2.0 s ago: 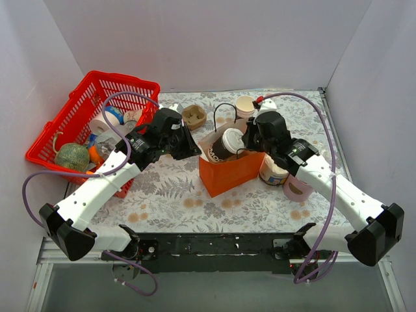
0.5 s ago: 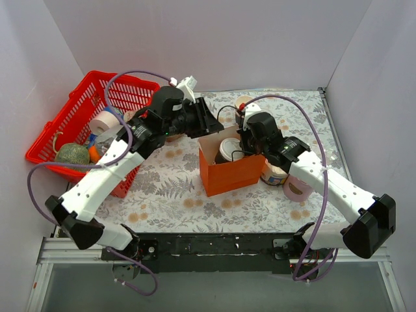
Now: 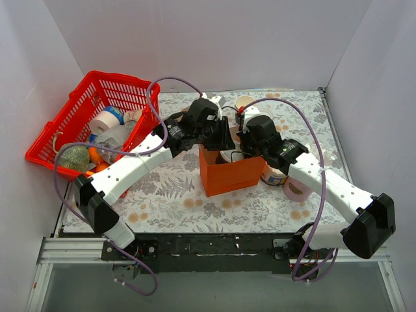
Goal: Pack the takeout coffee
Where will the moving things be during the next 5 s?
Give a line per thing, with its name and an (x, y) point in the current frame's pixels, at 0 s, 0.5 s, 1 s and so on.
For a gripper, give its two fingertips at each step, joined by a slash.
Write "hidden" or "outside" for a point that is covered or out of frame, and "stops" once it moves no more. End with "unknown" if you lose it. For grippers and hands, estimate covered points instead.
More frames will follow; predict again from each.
black coffee cup with white lid: (229, 157) (229, 160) (228, 164) (226, 167) (225, 169) (225, 169) (225, 169) (225, 169) hidden hidden hidden
robot's left gripper: (230, 147)/(234, 146) (227, 159)/(231, 159) (228, 162)/(232, 162) (229, 166)/(232, 166) (229, 168)/(232, 168) (229, 168)/(231, 168) (229, 168)/(231, 168) (228, 168)/(233, 168) (226, 167)/(237, 167) (222, 165)/(241, 164) (224, 161)/(246, 160)
robot's right gripper: (241, 146)/(241, 146) (241, 149)/(241, 149) (237, 153)/(237, 153) (233, 156)/(235, 155) (231, 156)/(237, 154) (233, 152)/(240, 150) (234, 146)/(242, 144) (242, 134)/(249, 131) (252, 135)/(260, 133) (256, 135)/(270, 134) (257, 134)/(274, 133)

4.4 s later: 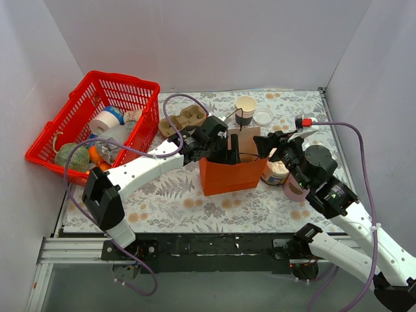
orange paper bag: (231, 163) (232, 168) (232, 173) (232, 177) stops
robot's left gripper: (223, 165)/(240, 164) (223, 162)/(246, 161) (226, 156)/(248, 154) (229, 151)/(249, 152) (215, 125)/(238, 125) (175, 129)/(202, 123) (169, 139)/(195, 132) (167, 140)/(194, 133) stops
robot's right gripper: (255, 135)/(269, 133) (257, 134)/(274, 133) (256, 135)/(274, 134) (258, 135)/(277, 134) (288, 140)/(308, 143) (291, 141)/(308, 140) (296, 142)/(310, 141) (300, 143)/(313, 142) (305, 143)/(310, 143) (310, 144)/(310, 144) (316, 135)/(316, 135)

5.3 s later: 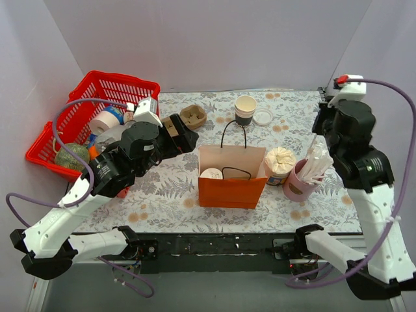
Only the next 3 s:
white wrapped straw: (310, 150) (295, 109) (252, 121) (236, 148) (219, 164) (232, 178) (238, 182)
robot's left gripper: (173, 140)/(197, 134) (185, 142)/(208, 137) (186, 144)/(209, 140) (186, 145)/(209, 140) (187, 149)/(211, 144) (185, 152)/(208, 147) (166, 145)/(188, 135)
robot's right gripper: (321, 111)/(321, 111) (323, 87)/(323, 87) (273, 99)/(273, 99) (254, 123)/(254, 123) (223, 144)/(223, 144) (213, 153)/(224, 137) (257, 112)/(280, 108)

